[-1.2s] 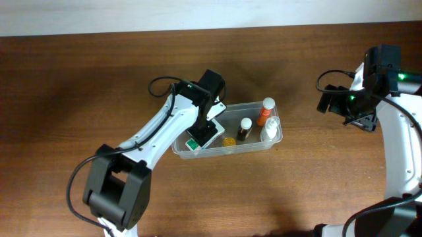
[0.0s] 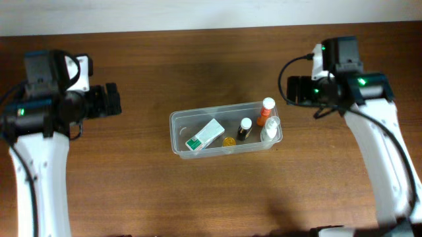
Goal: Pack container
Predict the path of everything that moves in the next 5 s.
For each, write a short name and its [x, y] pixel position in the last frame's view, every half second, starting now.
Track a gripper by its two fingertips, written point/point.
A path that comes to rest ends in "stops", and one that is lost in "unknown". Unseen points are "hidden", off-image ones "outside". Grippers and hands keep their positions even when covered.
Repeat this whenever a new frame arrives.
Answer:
robot's left gripper: [79, 104]/[118, 98] [82, 161]/[124, 159] [92, 186]/[132, 184] [92, 186]/[132, 184] [92, 186]/[132, 184] [92, 187]/[133, 184] [92, 187]/[133, 184] [92, 187]/[133, 184] [91, 181]/[132, 180] [114, 153]/[151, 160] [117, 148]/[153, 155]
robot's right gripper: [291, 92]/[326, 93] [310, 130]/[349, 132] [307, 147]/[345, 149] [308, 148]/[345, 149] [312, 158]/[349, 160] [299, 143]/[333, 143] stops

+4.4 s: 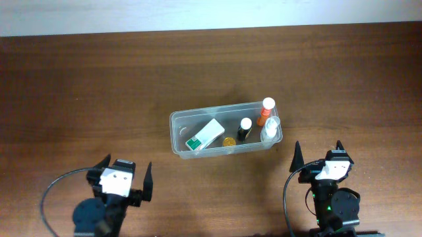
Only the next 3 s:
robot's left gripper: [111, 156]/[149, 163] [117, 148]/[153, 155] stops

